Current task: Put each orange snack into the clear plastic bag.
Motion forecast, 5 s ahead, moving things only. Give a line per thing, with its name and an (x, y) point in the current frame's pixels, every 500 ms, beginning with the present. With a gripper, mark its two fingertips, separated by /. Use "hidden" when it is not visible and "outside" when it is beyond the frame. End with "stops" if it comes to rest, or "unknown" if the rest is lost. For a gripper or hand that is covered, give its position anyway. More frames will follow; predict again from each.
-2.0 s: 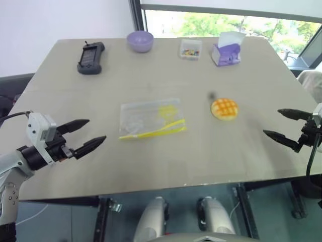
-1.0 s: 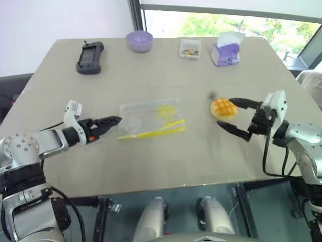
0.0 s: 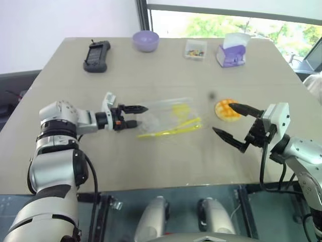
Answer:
clear plastic bag with yellow zipper: (168, 118) (172, 118) (177, 118) (178, 114) (176, 96) (177, 93) (181, 94) (177, 101) (172, 102) stops
left gripper: (148, 109)/(142, 123) (154, 109)/(148, 124) (160, 110)/(153, 125) (166, 114)/(164, 115) (169, 86)/(167, 88) (168, 82)/(166, 84) (163, 89)/(160, 92) (157, 107)/(166, 118) (157, 107)/(168, 119) (163, 106)/(173, 118) (166, 112)/(168, 114)
right gripper: (228, 104)/(212, 127) (229, 104)/(212, 127) (229, 104)/(213, 126) (217, 105)/(203, 130) (200, 98)/(192, 120) (194, 90)/(192, 103) (198, 86)/(198, 90) (193, 89)/(194, 92) (185, 88)/(186, 91) stops

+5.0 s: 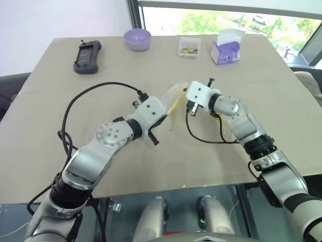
clear plastic bag with yellow zipper: (171, 101) (172, 96) (171, 94) (170, 95) (169, 97) (169, 98) (169, 99) (169, 99) (170, 99) (172, 98) (173, 99)
left gripper: (166, 112)/(168, 114) (161, 102)/(162, 104) (159, 97)/(160, 99) (159, 99)/(160, 101) (160, 101)/(161, 103) (160, 102)/(161, 104) (160, 105)/(160, 107) (160, 105)/(161, 107) (160, 104)/(161, 106) (158, 104)/(159, 106) (160, 102)/(162, 104)
right gripper: (184, 89)/(185, 92) (187, 92)/(187, 95) (182, 94)/(181, 97) (179, 93)/(177, 99) (176, 91)/(172, 101) (173, 90)/(169, 103) (172, 90)/(168, 103) (172, 91)/(169, 104) (177, 94)/(173, 105) (185, 102)/(184, 105) (188, 108)/(187, 110)

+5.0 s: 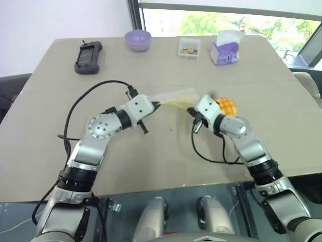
clear plastic bag with yellow zipper: (173, 99) (174, 99) (174, 103) (175, 105) (176, 106) (176, 106) (176, 106) (176, 106) (176, 105) (175, 101) (176, 97)
left gripper: (160, 102)/(162, 104) (161, 107)/(162, 109) (161, 113)/(162, 115) (162, 114)/(163, 116) (162, 114)/(163, 116) (162, 114)/(163, 116) (163, 114)/(164, 116) (165, 113)/(166, 115) (166, 110)/(167, 112) (163, 105)/(164, 107) (162, 100)/(163, 102)
right gripper: (188, 108)/(187, 110) (186, 102)/(185, 104) (191, 105)/(190, 107) (193, 112)/(192, 114) (196, 115)/(195, 117) (197, 116)/(196, 118) (193, 111)/(191, 113) (184, 107)/(182, 111) (187, 103)/(181, 113) (195, 95)/(186, 112) (208, 99)/(200, 111)

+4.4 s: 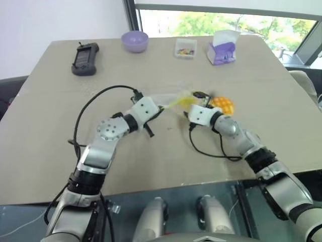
clear plastic bag with yellow zipper: (175, 102) (176, 98) (177, 93) (178, 91) (178, 91) (178, 101) (173, 105) (173, 107) (175, 103) stops
round orange snack bun: (224, 109) (224, 108) (224, 107) (220, 99) (190, 96) (188, 101) (182, 105) (181, 107) (180, 104) stops
left gripper: (164, 106)/(165, 108) (162, 101)/(163, 103) (161, 96)/(162, 98) (159, 94)/(161, 96) (160, 95)/(162, 96) (171, 106)/(172, 108) (170, 116)/(171, 118) (168, 118)/(169, 121) (163, 104)/(164, 106) (163, 99)/(164, 102) (161, 101)/(163, 103)
right gripper: (193, 94)/(184, 112) (205, 98)/(197, 111) (218, 103)/(211, 111) (222, 97)/(213, 102) (193, 94)/(185, 101) (194, 97)/(185, 104) (187, 104)/(181, 110) (186, 105)/(179, 114) (199, 95)/(189, 111) (204, 92)/(197, 112) (201, 95)/(198, 112)

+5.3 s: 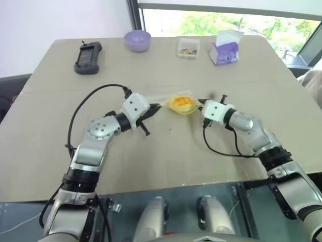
clear plastic bag with yellow zipper: (174, 102) (179, 105) (184, 107) (182, 107) (181, 106) (179, 106) (175, 107) (172, 108) (172, 109) (176, 108) (186, 84)
round orange snack bun: (183, 104) (188, 106) (193, 108) (191, 108) (191, 108) (190, 108) (188, 109) (187, 110) (185, 109) (186, 106) (194, 85)
left gripper: (160, 104)/(162, 106) (164, 107)/(165, 109) (168, 110)/(169, 113) (171, 109)/(171, 112) (172, 108)/(173, 111) (172, 108)/(172, 111) (169, 110)/(170, 112) (167, 112)/(168, 114) (163, 114)/(164, 117) (160, 112)/(161, 115) (163, 78)/(164, 80)
right gripper: (198, 100)/(198, 107) (206, 106)/(206, 114) (214, 113)/(213, 120) (199, 105)/(195, 118) (174, 102)/(173, 113) (174, 105)/(174, 111) (172, 107)/(172, 112) (170, 109)/(170, 113) (187, 108)/(187, 112) (203, 104)/(204, 108) (215, 72)/(215, 76)

